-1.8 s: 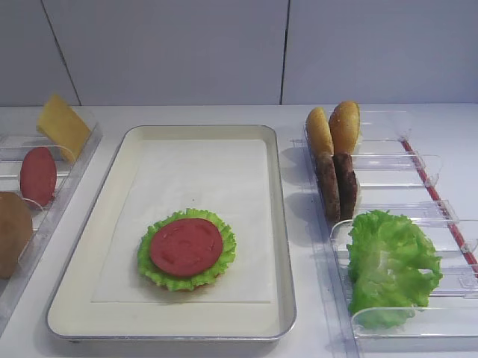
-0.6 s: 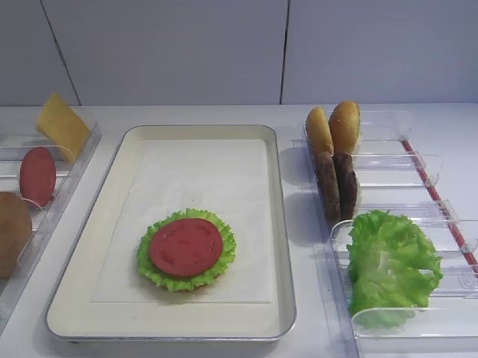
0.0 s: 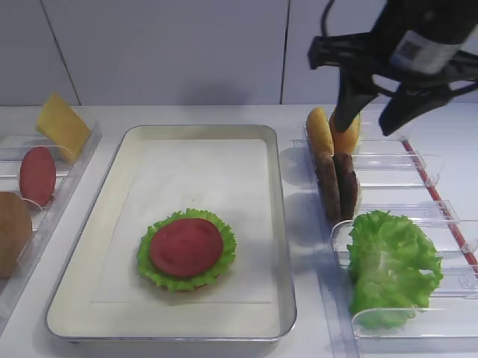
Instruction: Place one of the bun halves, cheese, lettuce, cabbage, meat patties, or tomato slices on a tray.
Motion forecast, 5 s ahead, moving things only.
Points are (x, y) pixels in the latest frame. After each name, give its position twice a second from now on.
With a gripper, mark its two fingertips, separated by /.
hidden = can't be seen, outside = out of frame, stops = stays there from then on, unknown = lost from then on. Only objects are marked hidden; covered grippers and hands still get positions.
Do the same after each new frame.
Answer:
brown meat patty: (328, 186) (328, 186) (328, 186) (328, 186) (328, 186) (329, 185) (314, 158) (242, 165) (167, 183) (151, 198) (152, 206)
robot's right gripper: (343, 125)/(381, 127) (308, 151)/(341, 151) (303, 160)/(336, 160) (306, 174)/(334, 173) (319, 176)/(333, 175) (318, 170)/(332, 170) (312, 140)/(327, 140) (238, 141)/(252, 143) (167, 158)/(182, 162) (135, 182)/(148, 187) (170, 173)/(180, 182)

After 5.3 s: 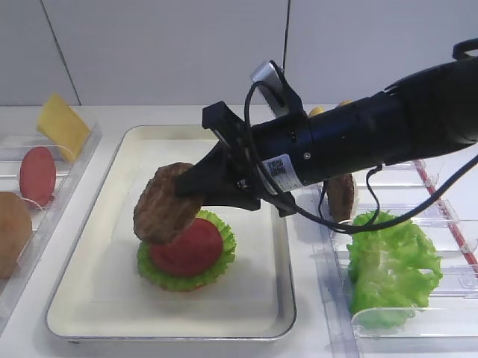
brown meat patty: (168, 204) (173, 223) (177, 230) (182, 228) (187, 230) (191, 233) (195, 235) stops
robot's right gripper: (179, 187)/(189, 195) (182, 208)/(191, 217) (183, 216)/(192, 225) (191, 212)/(200, 221) (201, 215)/(209, 223) (204, 225)/(217, 235) (197, 216)/(221, 235) (206, 220)/(234, 235) (230, 186)/(262, 195) (303, 113)/(339, 111) outside

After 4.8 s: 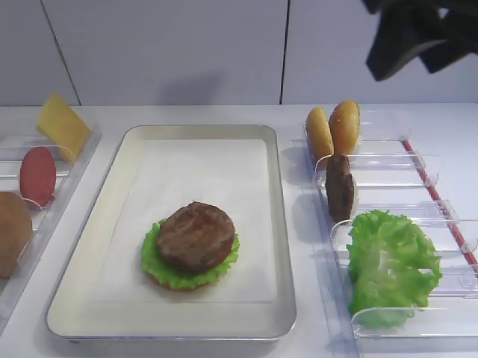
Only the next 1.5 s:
robot's right gripper: (382, 67)/(426, 60) outside outside outside

